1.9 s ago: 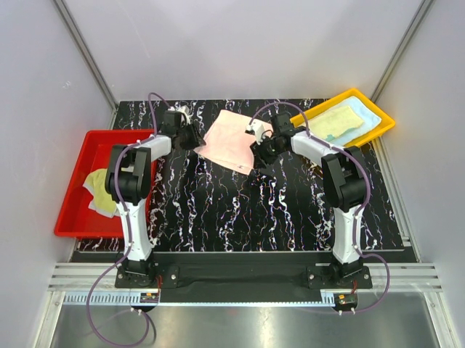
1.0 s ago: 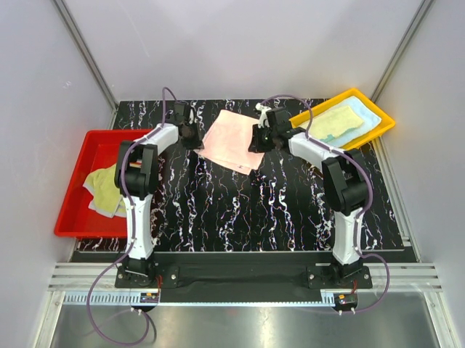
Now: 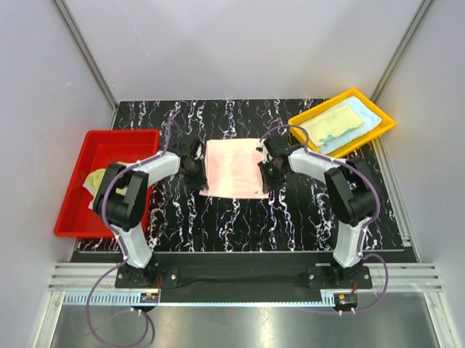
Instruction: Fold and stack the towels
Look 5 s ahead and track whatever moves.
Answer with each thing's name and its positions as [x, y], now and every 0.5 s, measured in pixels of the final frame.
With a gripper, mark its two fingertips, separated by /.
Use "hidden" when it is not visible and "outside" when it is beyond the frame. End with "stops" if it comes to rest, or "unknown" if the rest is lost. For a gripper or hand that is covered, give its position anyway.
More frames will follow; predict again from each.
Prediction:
robot's left gripper: [203, 189]/[207, 188] [203, 183]/[208, 182] [205, 194]/[210, 193] [207, 194]/[210, 193] [208, 186]/[208, 186] [200, 162]/[200, 162] [199, 191]/[199, 191] [201, 196]/[201, 196] [196, 188]/[196, 188] [202, 116]/[202, 116] [208, 104]/[208, 104]
robot's right gripper: [264, 191]/[266, 191] [266, 178]/[273, 179] [269, 185]/[274, 186] [269, 186]/[272, 186] [270, 185]/[270, 185] [259, 164]/[259, 164] [259, 190]/[259, 190] [260, 195]/[260, 195] [260, 189]/[260, 189] [259, 116]/[259, 116] [257, 111]/[257, 111]

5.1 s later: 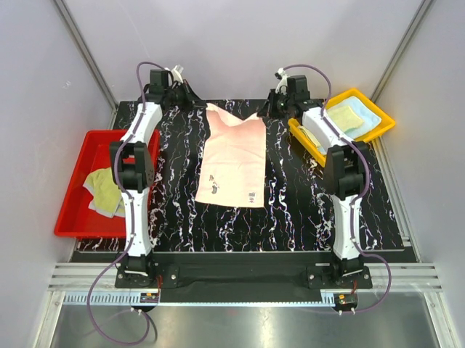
pink towel: [232, 162] [231, 169] [230, 179] [230, 189] [232, 193] [232, 196] [231, 196] [231, 201] [230, 200] [228, 199] [235, 193]
robot's left gripper: [206, 105]/[206, 105] [197, 149]/[197, 149] [194, 183]/[194, 183] [194, 194]/[194, 194] [195, 206]/[195, 206] [193, 213]/[193, 213] [191, 207]/[191, 207] [190, 216]/[190, 216] [185, 200]/[189, 199] [196, 205]/[200, 204] [201, 202]/[205, 200]
robot's right gripper: [258, 115]/[258, 115] [262, 156]/[262, 156] [262, 188]/[262, 188] [260, 191]/[260, 191] [265, 208]/[265, 208] [261, 220]/[261, 220] [255, 217]/[255, 217] [254, 231]/[256, 232] [257, 227]/[263, 228] [254, 220]/[256, 220] [267, 205]/[268, 206]

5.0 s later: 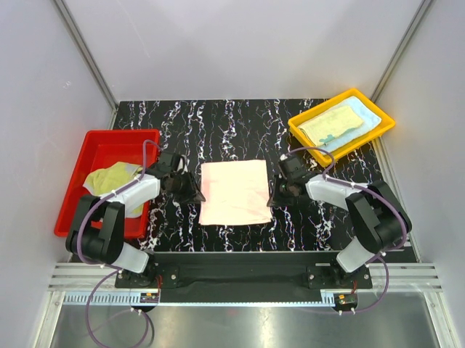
robot's left gripper: [201, 202]/[205, 200] [200, 202]/[204, 201] [200, 214]/[204, 212] [200, 216]/[203, 215] [201, 218]/[201, 218] [198, 217]/[198, 217] [199, 214]/[202, 213] [199, 221]/[203, 220] [198, 222]/[202, 221] stops
robot's right gripper: [268, 205]/[270, 205] [270, 214]/[274, 215] [270, 215]/[270, 215] [270, 215]/[270, 215] [270, 214]/[270, 214] [267, 222]/[267, 222] stops

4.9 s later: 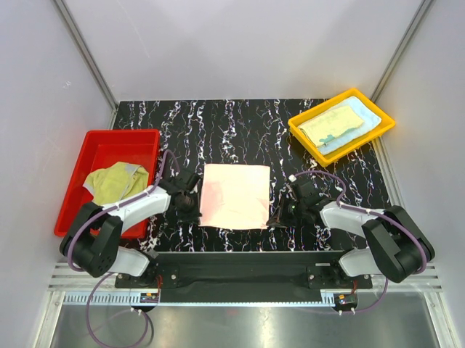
pink towel: [235, 196] [235, 197] [235, 197] [235, 197] [238, 194] [239, 192] [239, 192] [239, 192] [241, 190] [243, 187] [243, 186]
robot's left gripper: [199, 223]/[199, 223] [196, 220]/[196, 220] [191, 219]/[197, 219] [212, 165]/[220, 165] [208, 163]/[216, 163] [212, 149]/[220, 151] [215, 155]/[223, 158] [219, 156]/[219, 156] [213, 154]/[213, 154] [214, 145]/[219, 146] [212, 153]/[219, 155]
robot's right gripper: [268, 224]/[268, 224] [267, 225]/[267, 225] [267, 225]/[272, 227] [257, 173]/[258, 174] [265, 172]/[269, 172] [267, 167]/[274, 165] [272, 171]/[277, 169] [276, 169]/[277, 168] [276, 165]/[276, 165] [276, 159]/[276, 159] [274, 157]/[274, 157]

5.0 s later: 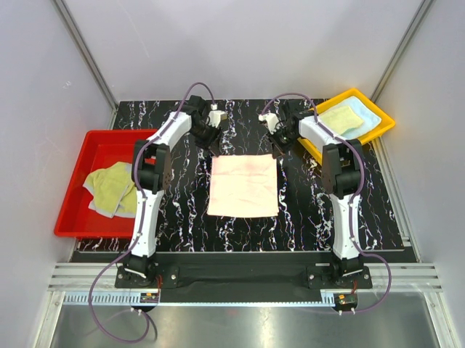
pink towel: [243, 186] [244, 185] [244, 185] [243, 183] [243, 187] [243, 193] [243, 195] stops
robot's left gripper: [212, 153]/[219, 155] [214, 157]/[215, 157] [214, 156]/[214, 156] [214, 151]/[214, 151] [213, 160]/[213, 160] [211, 175]/[211, 175] [208, 194]/[208, 194] [207, 198]/[207, 199] [209, 198]/[212, 199] [209, 209]/[213, 209] [207, 201]/[215, 199]
robot's right gripper: [274, 157]/[274, 157] [273, 155]/[273, 155] [273, 155]/[273, 155] [277, 154]/[277, 154] [280, 163]/[280, 163] [280, 178]/[280, 178] [277, 194]/[277, 194] [275, 200]/[275, 200] [271, 196]/[276, 193] [270, 207]/[273, 207] [266, 205]/[271, 205]

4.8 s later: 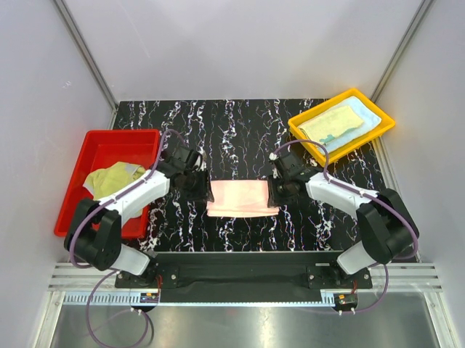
robot's left gripper: [206, 201]/[213, 200] [207, 205]/[215, 204] [207, 206]/[215, 204] [210, 209]/[211, 208] [210, 207]/[210, 207] [210, 211]/[210, 211] [208, 217]/[212, 216] [217, 196]/[223, 195] [214, 203]/[220, 201] [211, 222]/[217, 221] [200, 209]/[208, 208]
robot's right gripper: [268, 206]/[274, 205] [258, 196]/[263, 196] [269, 205]/[278, 206] [274, 208]/[278, 209] [277, 208]/[277, 208] [281, 208]/[281, 208] [280, 213]/[284, 213] [260, 201]/[264, 202] [261, 207]/[270, 208] [269, 200]/[280, 201] [265, 202]/[274, 204]

